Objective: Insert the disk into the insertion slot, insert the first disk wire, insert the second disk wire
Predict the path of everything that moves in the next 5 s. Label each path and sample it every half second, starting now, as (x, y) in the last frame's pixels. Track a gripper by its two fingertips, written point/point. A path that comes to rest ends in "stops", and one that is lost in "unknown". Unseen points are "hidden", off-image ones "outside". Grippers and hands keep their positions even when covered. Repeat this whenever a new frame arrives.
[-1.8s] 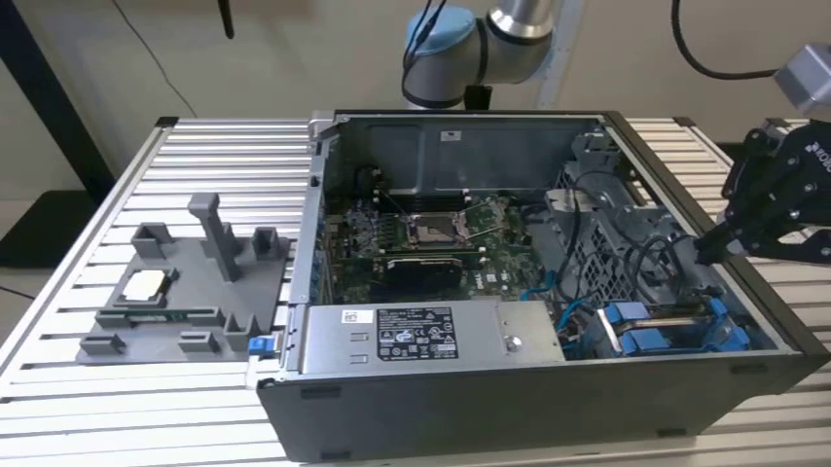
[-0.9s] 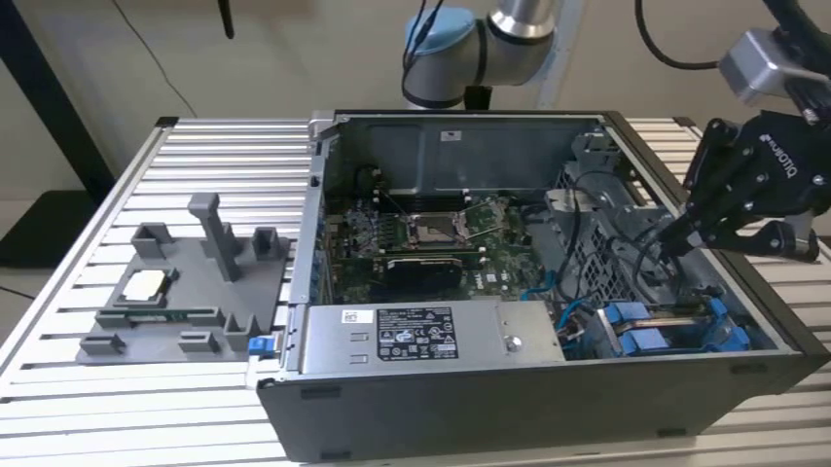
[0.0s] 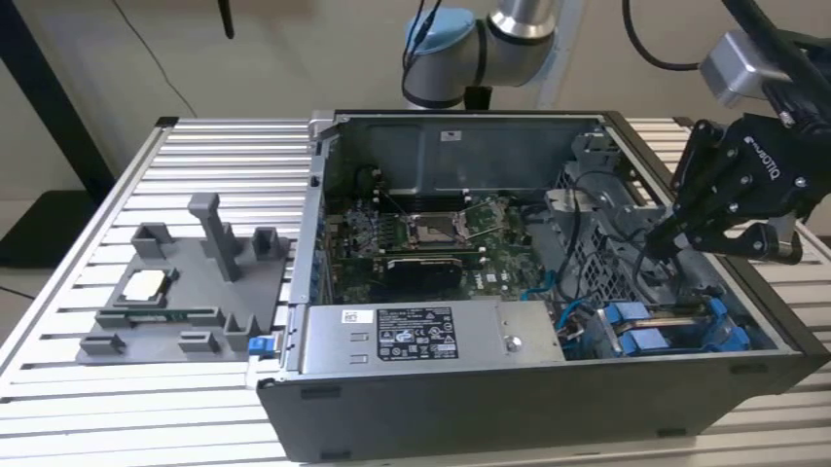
gripper: (657, 244)/(659, 249) (656, 245)/(658, 250) (653, 248)/(654, 254) (652, 252)/(654, 258) (652, 252)/(654, 258) (652, 253)/(653, 259) (652, 257)/(654, 262) (653, 261)/(654, 266) (655, 266)/(656, 272) (657, 272)/(659, 277) (658, 274)/(660, 280)

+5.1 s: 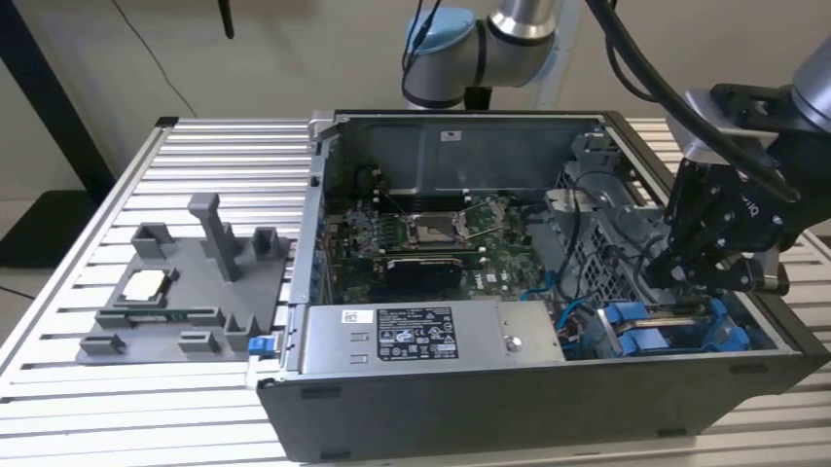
gripper: (658, 275)/(660, 280) (658, 275)/(660, 280) (657, 278)/(659, 284) (658, 282)/(660, 288) (664, 289)/(666, 295) stops

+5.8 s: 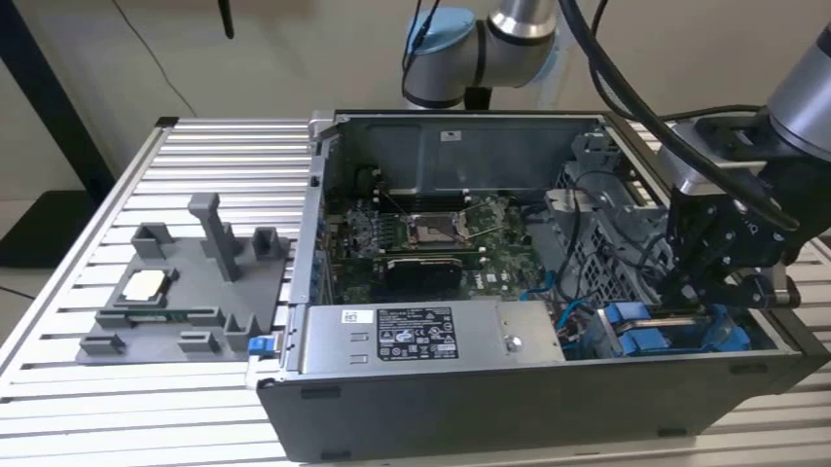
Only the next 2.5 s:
gripper: (669, 293)/(672, 298) (668, 295)/(670, 301) (666, 297)/(669, 303) (669, 287)/(676, 300) (676, 278)/(683, 291) (681, 270)/(689, 283)

